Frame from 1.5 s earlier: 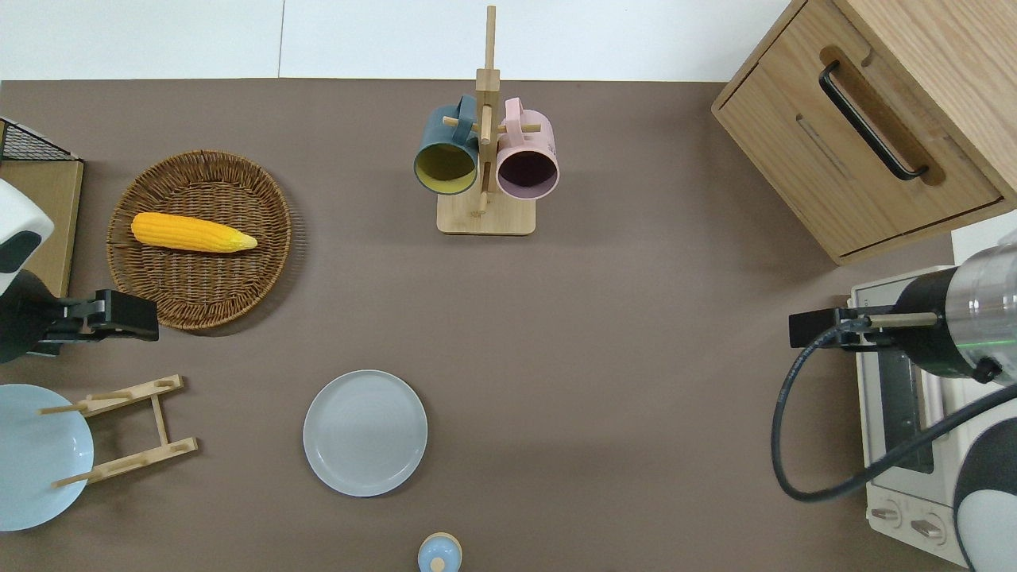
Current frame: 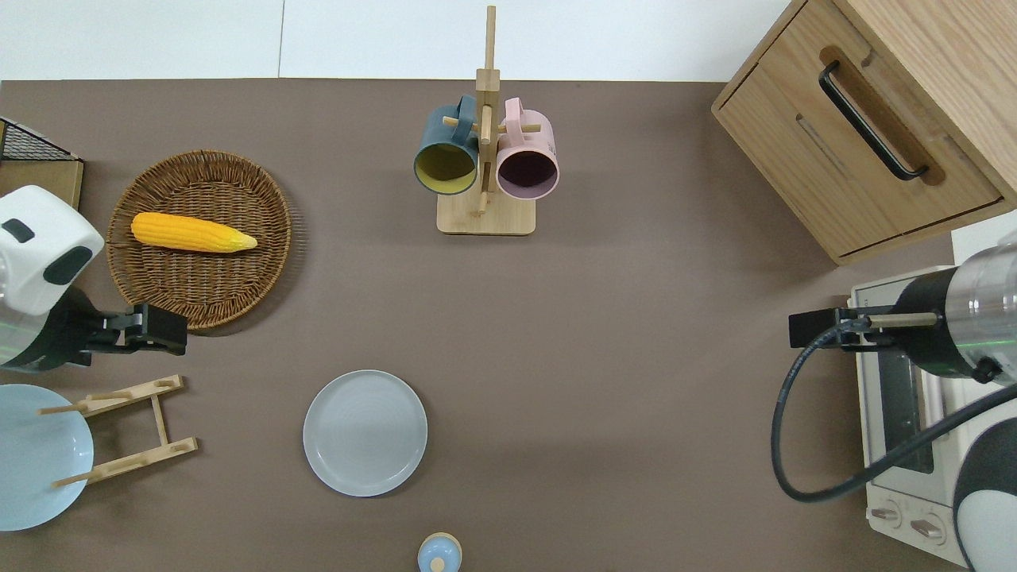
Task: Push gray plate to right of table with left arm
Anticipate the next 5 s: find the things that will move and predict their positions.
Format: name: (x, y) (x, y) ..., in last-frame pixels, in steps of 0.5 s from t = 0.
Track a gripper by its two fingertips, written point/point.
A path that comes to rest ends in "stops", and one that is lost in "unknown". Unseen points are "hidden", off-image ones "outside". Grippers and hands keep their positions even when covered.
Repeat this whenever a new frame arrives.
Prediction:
gray plate: (366, 432) (366, 432) (366, 432) (366, 432) (366, 432) (366, 432) (372, 432) (420, 430) (469, 428) (533, 410) (584, 406)
robot's left gripper: (181, 347)/(93, 359) (233, 368)/(164, 380) (283, 401)/(221, 413) (304, 428)/(248, 442) (324, 449)/(279, 461) (318, 455)/(302, 460) (317, 456)/(316, 457) (367, 458)/(366, 458) (415, 458)/(414, 458) (482, 442)/(481, 443) (538, 434)/(537, 435)

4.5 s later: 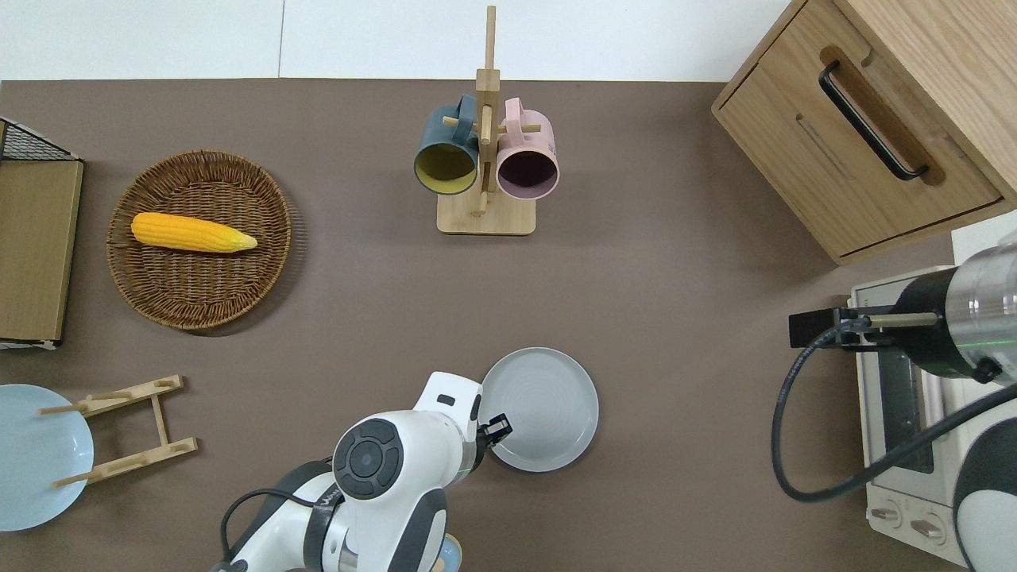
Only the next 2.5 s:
gray plate: (537, 408) (588, 405) (607, 402) stops
robot's left gripper: (487, 441)/(486, 442) (541, 434)/(540, 435) (575, 420)/(545, 436) (521, 412)/(465, 441) (388, 385)/(321, 405) (276, 353)/(199, 352)

